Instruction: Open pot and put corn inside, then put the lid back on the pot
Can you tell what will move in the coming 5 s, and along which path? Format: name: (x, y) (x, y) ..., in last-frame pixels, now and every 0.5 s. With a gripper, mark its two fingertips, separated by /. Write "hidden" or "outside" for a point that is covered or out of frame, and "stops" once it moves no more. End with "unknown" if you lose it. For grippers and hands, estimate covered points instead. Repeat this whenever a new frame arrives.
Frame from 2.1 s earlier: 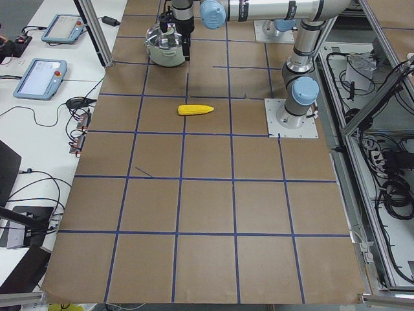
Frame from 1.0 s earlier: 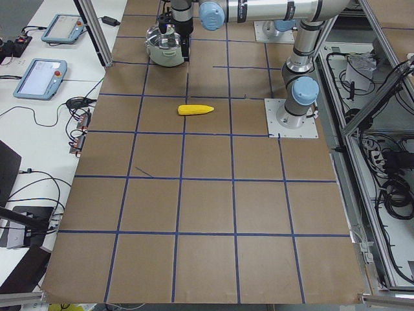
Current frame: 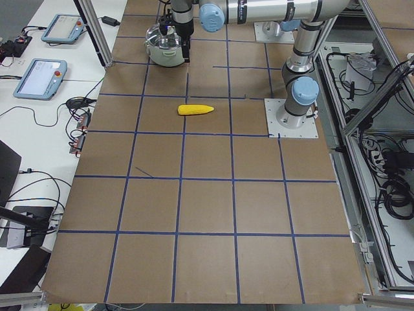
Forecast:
glass pot lid: (167, 34) (167, 34) (167, 34) (167, 34) (166, 33) (166, 30) (162, 14) (158, 2) hidden hidden hidden
robot's left gripper: (188, 63)/(188, 49) (187, 63)/(188, 50) (186, 64)/(187, 50) (183, 68)/(185, 54) (179, 72)/(182, 59) (179, 83)/(183, 70) (180, 94)/(184, 80) (181, 100)/(184, 87) (182, 109)/(183, 96) (184, 117)/(185, 104) (187, 119)/(188, 106)
robot's right gripper: (176, 18)/(175, 8) (167, 32)/(166, 22) (167, 35)/(166, 26) (168, 36)/(167, 27) (168, 35)/(168, 30) (167, 30)/(167, 25) (161, 15)/(160, 9) outside outside stops

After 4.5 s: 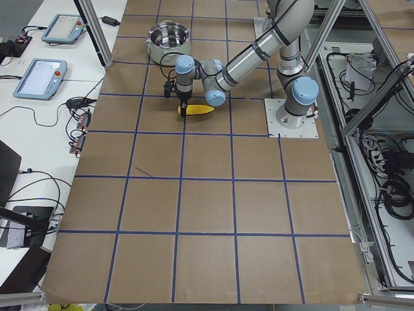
yellow corn cob: (195, 110) (195, 110) (195, 110) (191, 90) (186, 63) (181, 52) (176, 48) (171, 44) stops
robot's left gripper: (184, 117)/(185, 104) (187, 119)/(187, 106) (186, 117)/(187, 110) (184, 109)/(183, 105) (178, 71)/(177, 67) (169, 40)/(167, 36) (163, 34)/(162, 31) (167, 39)/(162, 29) (164, 44)/(162, 32) (166, 53)/(166, 41) (179, 62)/(179, 51)
robot's right gripper: outside outside outside outside outside outside outside outside outside outside (163, 15)/(163, 10)

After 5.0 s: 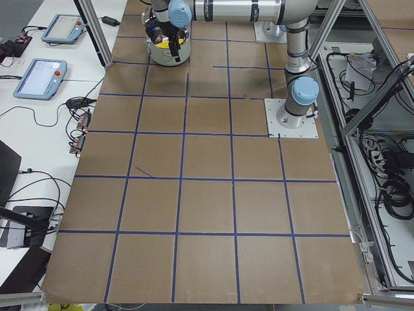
glass pot lid: (163, 18) (164, 23) (165, 27) (166, 31) stops
robot's right gripper: (162, 14)/(162, 9) (168, 26)/(168, 21) (167, 30)/(168, 25) (166, 32)/(167, 27) (166, 32)/(167, 28) (166, 32)/(167, 28) (166, 32)/(167, 28) (166, 32)/(166, 27) (166, 32)/(166, 24) (161, 23)/(161, 15) (159, 1)/outside

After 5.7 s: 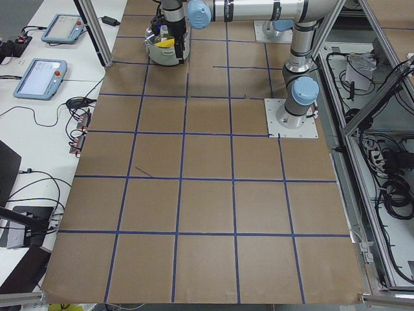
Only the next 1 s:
robot's left gripper: (182, 65)/(183, 53) (190, 62)/(190, 50) (199, 63)/(199, 51)

